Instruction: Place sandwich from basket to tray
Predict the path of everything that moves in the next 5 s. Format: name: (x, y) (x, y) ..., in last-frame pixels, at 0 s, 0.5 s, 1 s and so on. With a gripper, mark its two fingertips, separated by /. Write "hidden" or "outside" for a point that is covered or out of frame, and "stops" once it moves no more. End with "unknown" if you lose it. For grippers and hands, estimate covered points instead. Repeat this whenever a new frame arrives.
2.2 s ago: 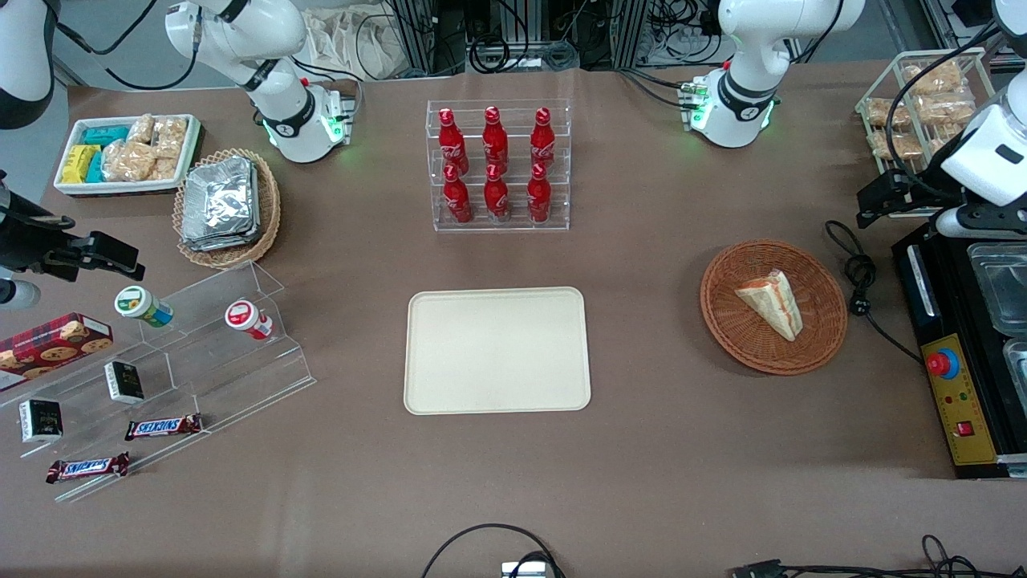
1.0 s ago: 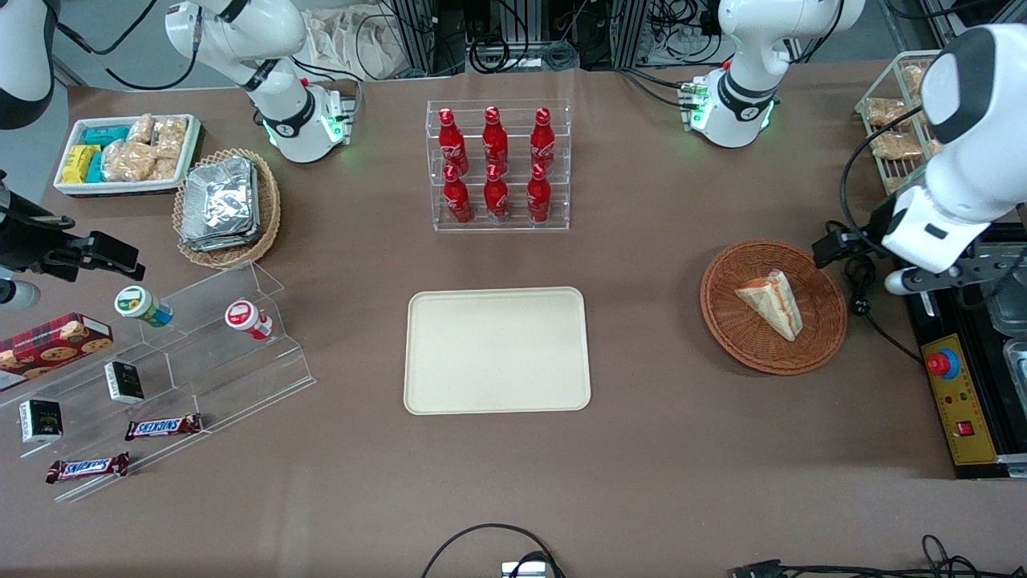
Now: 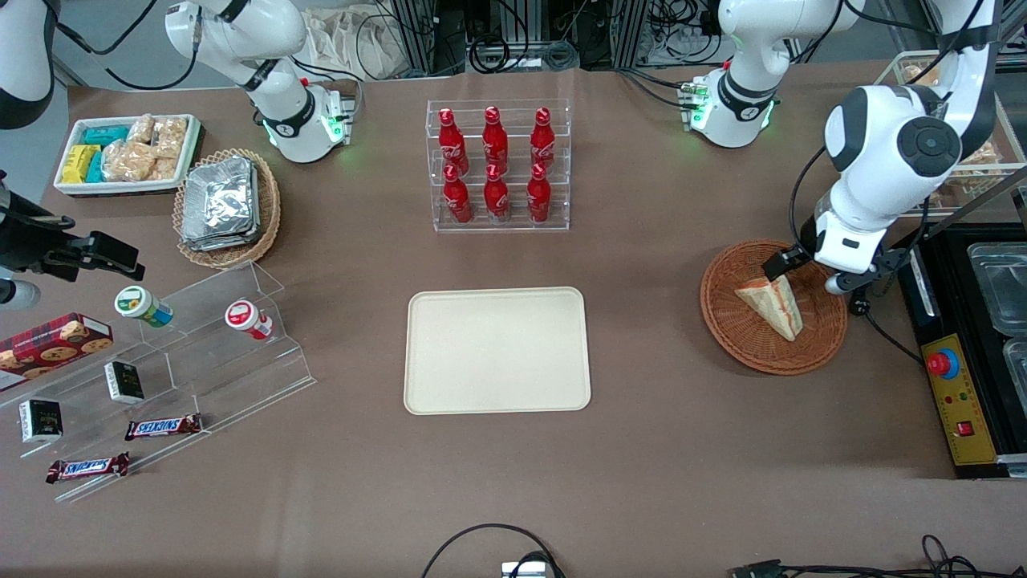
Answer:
wrapped triangular sandwich: (773, 302) (773, 302) (773, 302) (773, 302) (773, 302) (772, 306) (778, 307) (766, 310) (744, 313) (709, 312) (667, 310)
gripper: (771, 277)/(812, 258) (762, 281)/(799, 262) (756, 288)/(791, 268) (754, 295)/(787, 275) (752, 299)/(783, 280) (760, 296)/(771, 289) (768, 291)/(777, 287) (761, 287)/(772, 285) (741, 290)/(755, 288) (705, 286)/(720, 287) (663, 280)/(678, 283)

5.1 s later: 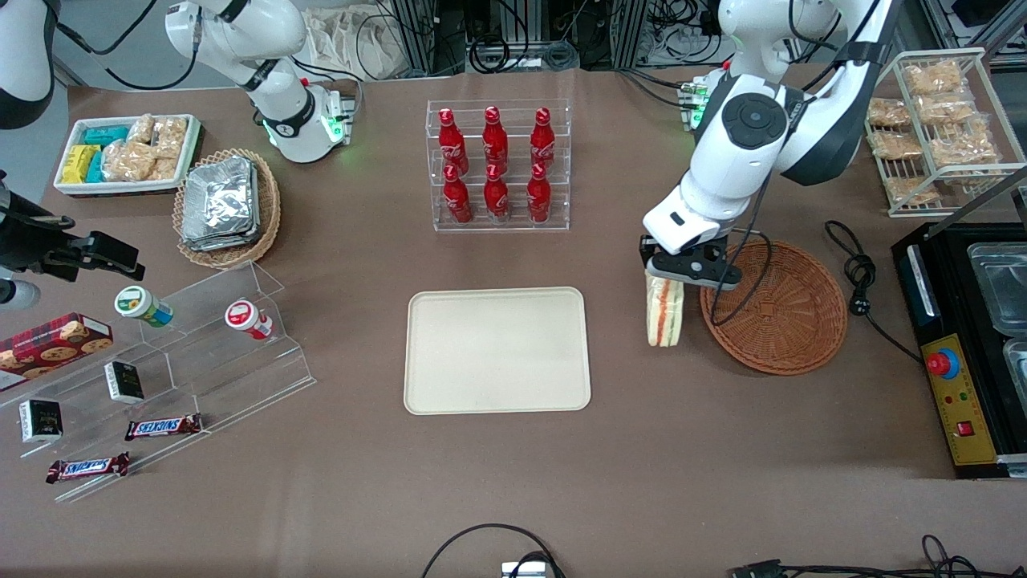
wrapped triangular sandwich: (663, 310) (634, 319) (602, 331) (570, 343) (556, 341) (550, 336) (552, 334) (554, 332) stops
gripper: (659, 280)/(675, 283) (628, 288)/(643, 290) (588, 299)/(602, 300) (562, 312)/(575, 313) (545, 311)/(559, 313) (543, 309)/(558, 311) (531, 304)/(567, 310) (528, 307)/(569, 313) (538, 322)/(581, 326) (568, 349)/(616, 347) (624, 377)/(677, 364)

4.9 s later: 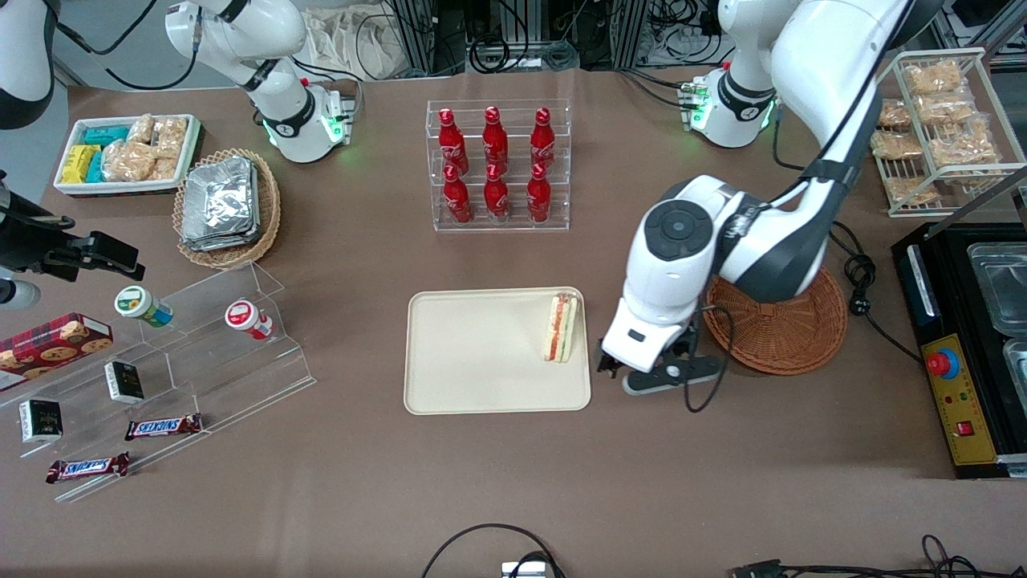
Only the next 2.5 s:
gripper: (612, 373)/(665, 362) (685, 387)/(737, 365) (729, 390)/(779, 363) (770, 381)/(823, 355) (839, 319)/(903, 306) (879, 249)/(952, 248)

